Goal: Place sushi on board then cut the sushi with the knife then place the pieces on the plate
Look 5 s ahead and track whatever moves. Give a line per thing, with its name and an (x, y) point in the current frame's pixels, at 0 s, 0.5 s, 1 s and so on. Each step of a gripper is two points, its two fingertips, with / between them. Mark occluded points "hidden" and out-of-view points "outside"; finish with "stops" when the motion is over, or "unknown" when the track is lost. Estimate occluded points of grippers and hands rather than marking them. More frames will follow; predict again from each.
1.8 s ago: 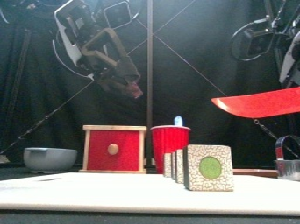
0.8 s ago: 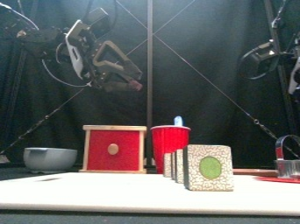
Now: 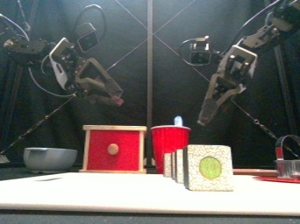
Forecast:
sushi piece with red dot: (176, 165) (176, 165) (176, 165) (181, 153) (196, 134) (208, 131) hidden hidden hidden hidden hidden
sushi piece with green dot: (186, 166) (186, 166) (186, 166) (186, 166) (186, 166) (186, 166) (186, 166) (186, 166) (186, 166) (186, 166) (193, 155)
robot's left gripper: (113, 95)/(111, 82) (108, 101)/(106, 89) (105, 104)/(102, 93) (105, 105)/(102, 94) (104, 107)/(101, 96) (104, 109)/(101, 98) (104, 110)/(101, 100) (105, 112)/(103, 102) stops
robot's right gripper: (204, 104)/(200, 116) (179, 126)/(177, 136) (175, 136)/(174, 144) (175, 149)/(174, 152) (197, 115)/(198, 121) (203, 137)/(207, 140) (206, 157)/(212, 159) (206, 139)/(213, 144) (200, 107)/(195, 119) (192, 126)/(186, 138) (187, 144)/(183, 149)

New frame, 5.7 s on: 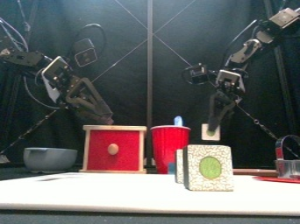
sushi piece with green dot: (210, 132) (227, 154) (236, 165) stops
sushi piece with red dot: (193, 166) (193, 166) (193, 166) (193, 166) (193, 166) (197, 158) (209, 136) (237, 141) (256, 161) (260, 165) (260, 165)
robot's right gripper: (210, 121)/(212, 126) (227, 146)/(231, 148) (224, 144)/(230, 147) (207, 105)/(205, 117) (197, 102)/(189, 122) (194, 134)/(187, 148) (206, 118)/(204, 128) (232, 125)/(236, 130) (251, 152)/(259, 156) (230, 124)/(238, 132) (215, 84)/(210, 103)

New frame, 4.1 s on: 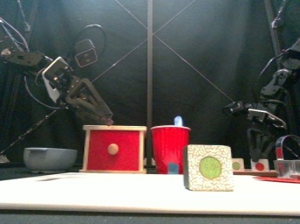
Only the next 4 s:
sushi piece with green dot: (208, 167) (208, 167) (208, 167) (209, 165) (211, 153) (214, 142) (225, 141) (242, 156) (249, 165)
robot's right gripper: (250, 152)/(259, 156) (226, 116)/(231, 127) (212, 78)/(206, 101) (217, 88)/(204, 120) (209, 124)/(196, 146) (205, 123)/(203, 134) (221, 128)/(225, 132) (239, 153)/(246, 154) (240, 157)/(248, 158)

